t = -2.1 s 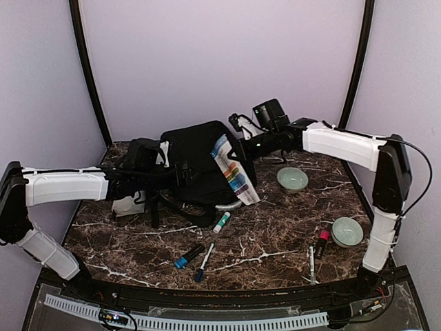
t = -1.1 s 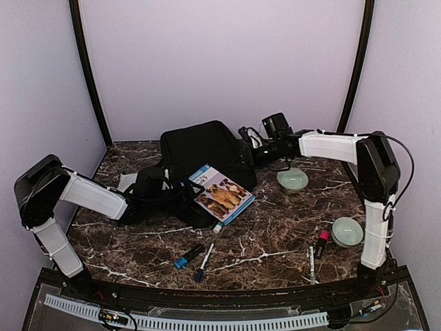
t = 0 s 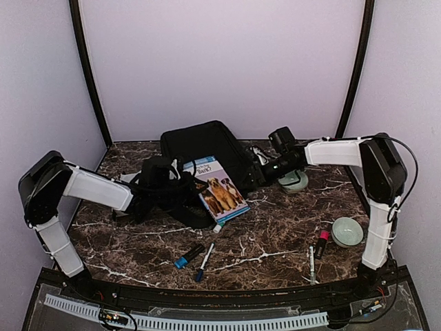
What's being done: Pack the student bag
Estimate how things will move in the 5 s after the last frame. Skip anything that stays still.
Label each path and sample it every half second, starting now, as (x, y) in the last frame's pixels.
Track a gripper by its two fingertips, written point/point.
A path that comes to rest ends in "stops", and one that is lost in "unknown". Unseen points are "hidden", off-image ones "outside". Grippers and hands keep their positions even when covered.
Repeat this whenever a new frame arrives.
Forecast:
dog picture book: (216, 189) (221, 162) (225, 159) (226, 154) (239, 155) (267, 165) (273, 167) (280, 170) (282, 175) (269, 188) (243, 206)
robot's left gripper: (206, 186)/(208, 185) (208, 158)/(209, 158) (216, 155)/(217, 156) (213, 150)/(213, 150) (201, 153)/(210, 153) (221, 175)/(231, 187) (222, 180)/(229, 194) (224, 184)/(229, 194) (226, 178)/(226, 180) (220, 151)/(220, 152) (219, 146)/(220, 147)
robot's right gripper: (240, 185)/(247, 185) (255, 142)/(259, 139) (243, 164)/(241, 161) (242, 164)/(241, 165) (256, 156)/(256, 157) (287, 176)/(288, 176) (294, 180)/(294, 180) (295, 182)/(295, 182) (294, 180)/(294, 180) (282, 193)/(282, 193) (254, 211)/(255, 211)

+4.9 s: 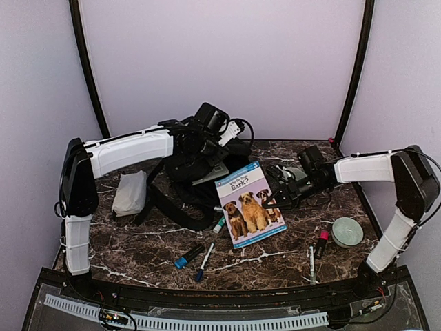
dog picture book: (250, 204) (225, 201) (208, 186) (199, 194) (194, 191) (197, 187) stops
black backpack: (205, 172) (201, 172) (194, 172) (192, 175) (193, 176) stops
robot's left gripper: (219, 147)/(220, 148) (215, 141)/(216, 142) (210, 145)/(210, 146) (210, 146)/(211, 147) (218, 149)/(219, 150) (217, 156)/(218, 157) (211, 147)/(212, 148) stops
robot's right gripper: (264, 206)/(264, 207) (237, 202)/(237, 203) (220, 186)/(220, 187) (210, 195)/(211, 195) (207, 190)/(207, 191) (209, 191)/(214, 198) (226, 195)/(233, 197) (230, 209)/(233, 201) (216, 209)/(216, 195) (209, 202)/(209, 190) (210, 208)/(209, 192)

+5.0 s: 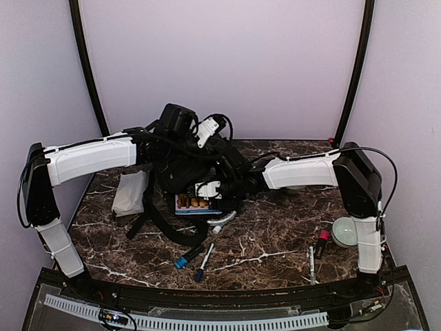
dog picture book: (197, 188) (196, 184) (195, 175) hidden hidden hidden hidden hidden hidden hidden hidden
white pouch: (130, 194) (130, 194) (130, 194) (130, 194) (130, 194) (130, 194) (130, 194) (130, 194) (131, 194) (134, 186) (142, 163)
robot's left gripper: (212, 150)/(213, 151) (212, 151)/(213, 152) (213, 152)/(214, 153) (212, 152)/(213, 153) (212, 152)/(213, 153) (215, 168)/(217, 170) (187, 164)/(199, 172) (111, 175)/(125, 169) (112, 201)/(123, 194) (120, 194)/(121, 193) (140, 150)/(141, 150)
robot's right gripper: (210, 208)/(209, 192) (207, 209)/(206, 196) (215, 181)/(216, 173) (219, 188)/(219, 177) (224, 206)/(224, 194) (233, 224)/(233, 213) (236, 221)/(236, 211) (235, 219)/(236, 209) (235, 218)/(236, 208) (235, 218)/(236, 209) (248, 189)/(251, 182)

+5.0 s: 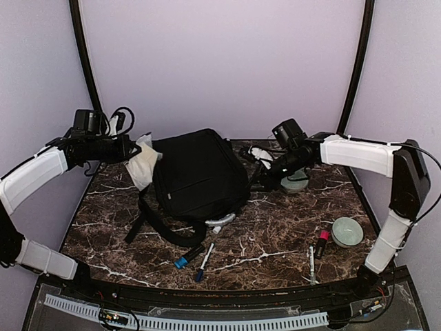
white pouch: (143, 162) (221, 181) (263, 209) (264, 219) (260, 221) (259, 225) (266, 222) (279, 210) (281, 210) (256, 207) (218, 198)
robot's left gripper: (140, 150)/(141, 150) (228, 165)/(229, 165) (260, 203)/(260, 203) (250, 211)/(256, 222) (214, 189)/(224, 202) (195, 186)/(207, 196) (205, 180)/(216, 190) (211, 193)/(222, 209) (213, 197)/(214, 198) (209, 162)/(210, 164) (207, 149)/(208, 150)
robot's right gripper: (248, 189)/(251, 182) (294, 151)/(298, 146) (306, 174)/(309, 164) (286, 197)/(285, 186) (267, 216)/(265, 202) (261, 243)/(257, 226) (265, 234)/(263, 224) (280, 219)/(280, 210) (282, 220)/(282, 211) (264, 220)/(262, 209) (220, 206)/(218, 194)

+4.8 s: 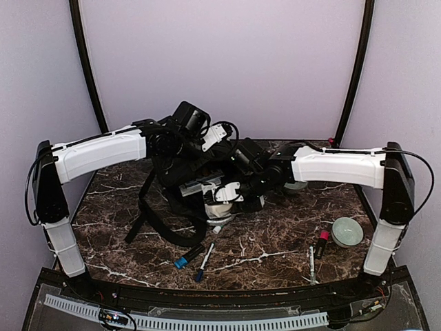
white pouch: (232, 205) (201, 190) hidden hidden hidden hidden hidden hidden hidden hidden hidden
robot's left gripper: (207, 153)/(208, 154) (207, 147)/(208, 148) (204, 143)/(204, 144) (202, 146)/(203, 147) (203, 153)/(204, 154) (205, 159)/(205, 160) (212, 176)/(213, 177) (218, 183)/(219, 184) (215, 178)/(222, 185) (169, 171)/(185, 179) (154, 196)/(167, 200)
robot's right gripper: (233, 211)/(231, 199) (209, 198)/(207, 187) (199, 169)/(198, 159) (190, 167)/(191, 151) (204, 182)/(204, 162) (221, 207)/(218, 187) (253, 231)/(252, 215) (257, 196)/(262, 182) (251, 185)/(257, 174) (226, 166)/(233, 155) (209, 178)/(215, 169)

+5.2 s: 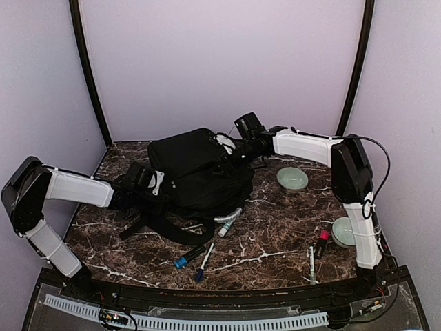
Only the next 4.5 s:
robot's left gripper: (158, 200)/(171, 205) (165, 201)/(166, 202) (157, 198)/(164, 201) (159, 205)/(168, 209) (166, 202)/(167, 202) (161, 205)/(162, 206) (161, 211)/(162, 211) (185, 224)/(186, 224) (200, 219)/(200, 220) (204, 213)/(209, 218)
robot's right gripper: (211, 174)/(218, 167) (213, 176)/(220, 170) (213, 177)/(220, 171) (212, 179)/(219, 173) (210, 181)/(217, 174) (187, 177)/(194, 167) (167, 192)/(174, 184) (166, 194)/(173, 186) (168, 191)/(174, 184) (202, 159)/(211, 153)

